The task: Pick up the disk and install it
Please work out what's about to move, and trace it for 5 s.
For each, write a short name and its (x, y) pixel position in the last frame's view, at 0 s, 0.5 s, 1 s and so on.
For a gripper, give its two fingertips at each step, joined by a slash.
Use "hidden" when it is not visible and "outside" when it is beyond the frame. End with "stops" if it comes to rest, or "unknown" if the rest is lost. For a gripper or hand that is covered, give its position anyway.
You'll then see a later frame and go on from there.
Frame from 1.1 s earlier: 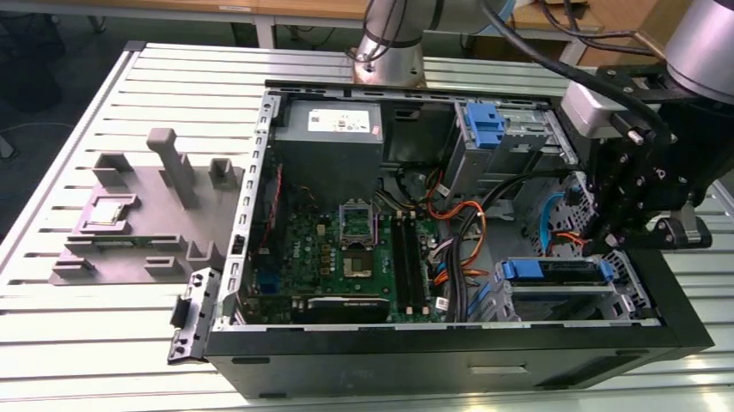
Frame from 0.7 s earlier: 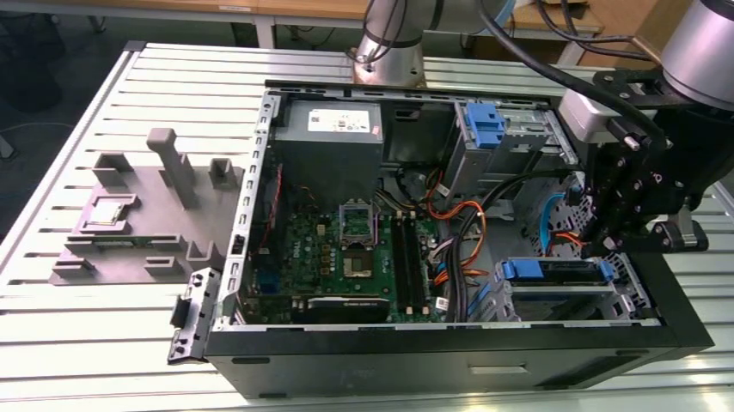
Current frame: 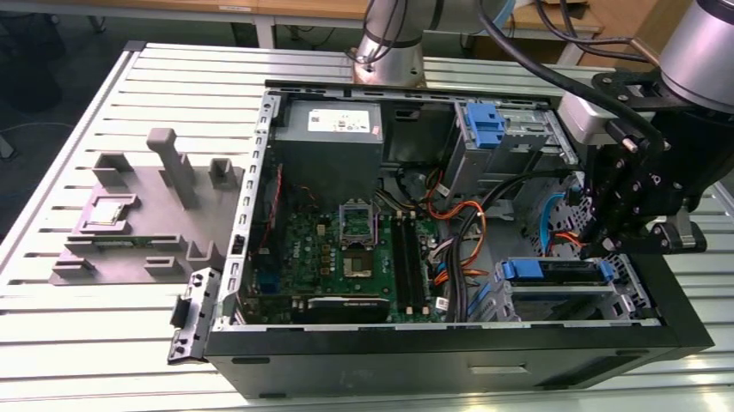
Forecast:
gripper: (591, 241)/(597, 253) (591, 241)/(597, 253) (592, 244)/(595, 249) (592, 244)/(595, 249) (592, 244)/(595, 249) (592, 244)/(595, 250) (590, 242)/(596, 253) (589, 242)/(595, 254) (585, 233)/(601, 262) (582, 223)/(607, 270) (582, 223)/(607, 270)

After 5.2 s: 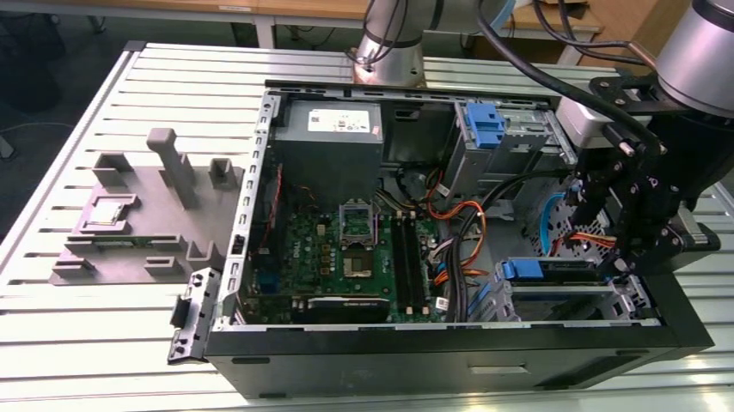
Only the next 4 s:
gripper: (582, 223)/(607, 270) (583, 227)/(605, 267) (584, 230)/(603, 265) (586, 234)/(600, 262) (586, 234)/(601, 262) (590, 230)/(606, 258) (592, 228)/(607, 256) stops

